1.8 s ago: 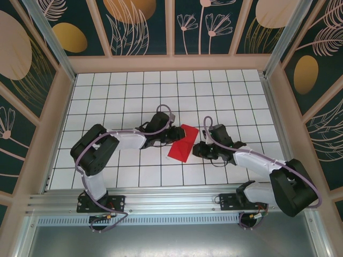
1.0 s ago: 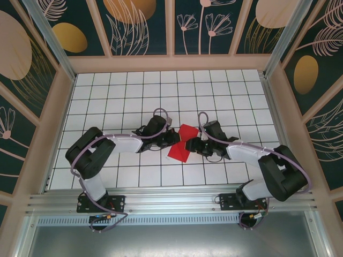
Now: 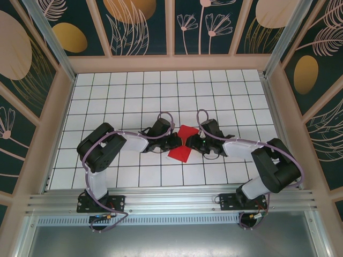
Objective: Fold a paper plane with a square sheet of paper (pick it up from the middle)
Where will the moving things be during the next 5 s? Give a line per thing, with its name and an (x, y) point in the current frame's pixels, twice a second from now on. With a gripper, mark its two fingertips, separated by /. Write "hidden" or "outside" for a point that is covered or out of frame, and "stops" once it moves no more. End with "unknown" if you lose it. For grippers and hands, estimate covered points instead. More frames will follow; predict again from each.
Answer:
red folded paper: (183, 143) (183, 143) (183, 143) (183, 143) (184, 143) (184, 144) (184, 144) (183, 143) (184, 138) (194, 125) (190, 131)
robot's left gripper: (182, 144)/(182, 144) (182, 144)/(182, 144) (182, 144)/(182, 144) (182, 144)/(182, 144) (182, 144)/(182, 144) (182, 144)/(182, 144) (182, 144)/(182, 144) (181, 144)/(182, 143) (181, 139)/(183, 138) (157, 126)/(161, 124) (122, 134)/(125, 130)
robot's right gripper: (187, 144)/(193, 146) (188, 143)/(194, 147) (187, 142)/(192, 145) (190, 142)/(196, 146) (187, 143)/(193, 146) (188, 145)/(193, 148) (187, 146)/(192, 149) (186, 148)/(190, 150) (188, 148)/(188, 149) (196, 123)/(197, 123) (185, 141)/(185, 140)

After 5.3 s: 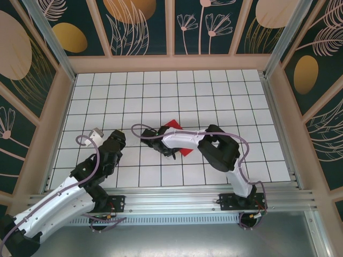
robot's left gripper: (116, 136)/(119, 132) (141, 134)/(145, 132) (174, 133)/(176, 132) (179, 135)/(180, 134) (179, 138)/(180, 137) (179, 138)/(180, 137) (179, 138)/(180, 137) (179, 138)/(180, 138) (181, 141)/(182, 141) (180, 129)/(183, 129) (171, 138)/(175, 138)
robot's right gripper: (175, 148)/(178, 145) (183, 132)/(188, 132) (189, 135)/(189, 135) (182, 146)/(183, 146) (182, 152)/(182, 152) (184, 155)/(184, 155) (183, 157)/(183, 157) (187, 161)/(187, 161) (197, 139)/(202, 141) (190, 143)/(194, 145) (187, 138)/(188, 138)

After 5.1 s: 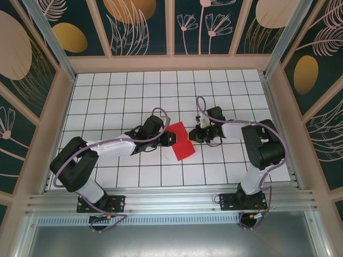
robot's left gripper: (171, 138)/(175, 138) (174, 149)/(183, 153) (174, 155)/(185, 164) (180, 152)/(185, 156) (183, 153)/(183, 153) (181, 153)/(181, 153) (180, 152)/(181, 152) (181, 153)/(181, 153) (181, 150)/(181, 150) (178, 147)/(178, 147) (177, 148)/(177, 148)
robot's right gripper: (188, 139)/(188, 139) (186, 144)/(186, 144) (188, 142)/(188, 143) (188, 143)/(188, 143) (189, 144)/(189, 144) (190, 139)/(195, 142) (190, 128)/(192, 129) (183, 135)/(184, 135) stops

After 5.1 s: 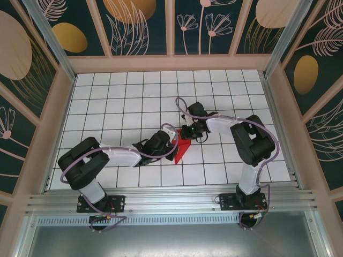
robot's right gripper: (182, 137)/(183, 137) (182, 138)/(182, 138) (181, 138)/(182, 138) (181, 138)/(182, 138) (186, 125)/(188, 126) (186, 141)/(187, 141) (184, 135)/(185, 135) stops

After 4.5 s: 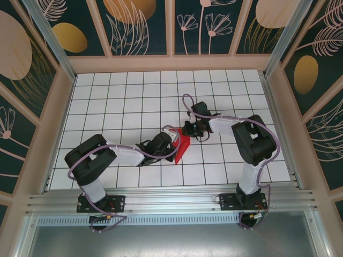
robot's right gripper: (184, 134)/(184, 134) (184, 133)/(184, 134) (184, 134)/(184, 134) (184, 134)/(184, 134) (186, 128)/(187, 128) (186, 143)/(187, 144) (185, 145)/(185, 145) (185, 145)/(186, 145) (188, 142)/(189, 142) stops

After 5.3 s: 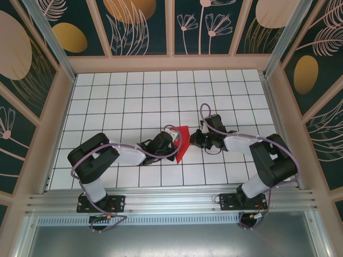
robot's right gripper: (190, 141)/(190, 141) (183, 147)/(184, 148) (183, 148)/(184, 148) (182, 154)/(182, 154) (180, 153)/(181, 153) (179, 156)/(180, 157) (180, 153)/(181, 154) (185, 133)/(186, 133) (183, 135)/(184, 135) stops

